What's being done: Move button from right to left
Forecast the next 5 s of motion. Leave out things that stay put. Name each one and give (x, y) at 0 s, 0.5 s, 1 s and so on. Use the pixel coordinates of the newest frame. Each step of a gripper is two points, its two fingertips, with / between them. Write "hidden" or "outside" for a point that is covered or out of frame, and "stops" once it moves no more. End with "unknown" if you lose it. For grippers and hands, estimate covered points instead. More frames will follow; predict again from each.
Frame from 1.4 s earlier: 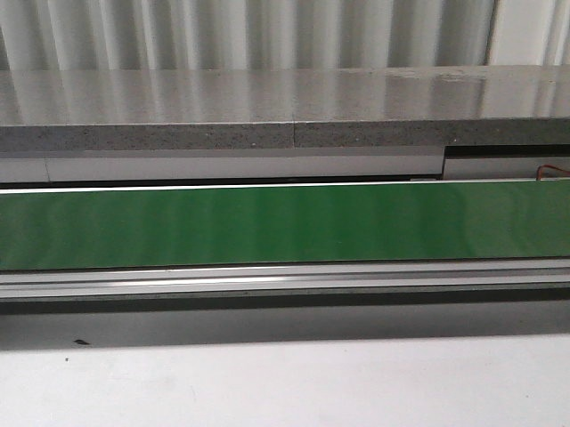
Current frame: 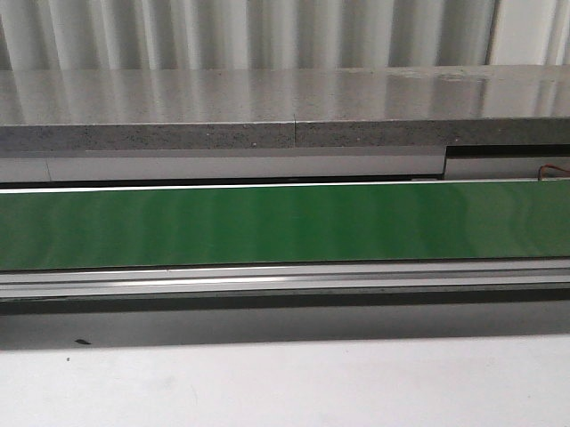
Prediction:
yellow push button switch: hidden hidden hidden hidden hidden hidden hidden hidden (565, 197) (537, 200) (496, 202)

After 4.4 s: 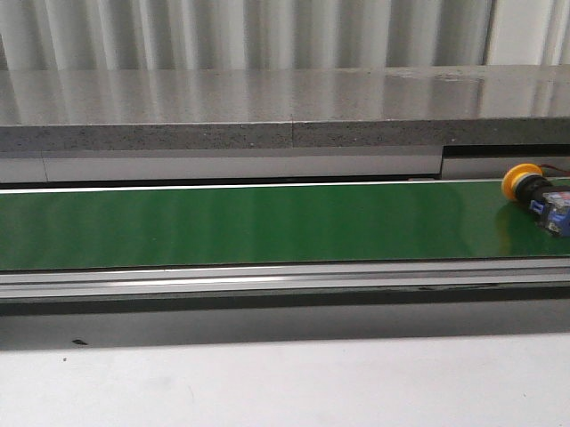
yellow push button switch: (545, 199) (504, 202) (461, 203) (418, 204) (373, 206) (330, 207) (286, 208) (241, 209) (199, 210) (182, 209) (82, 150)
robot's left gripper: outside outside outside outside outside outside outside (109, 183)/(191, 160) (177, 245)/(255, 229) (175, 252)/(211, 248) (109, 163)/(143, 161)

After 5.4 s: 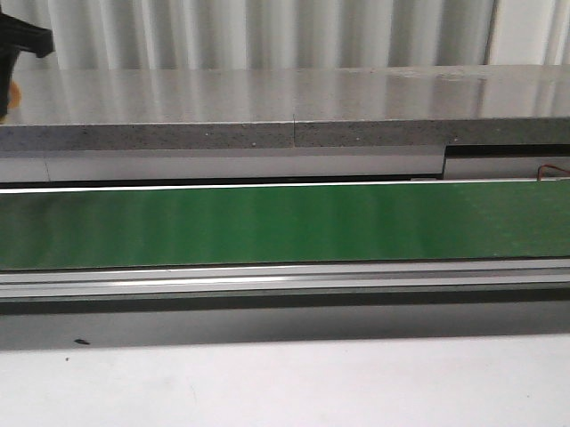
robot's left gripper: outside/(1, 147) outside outside outside outside outside outside outside outside stops

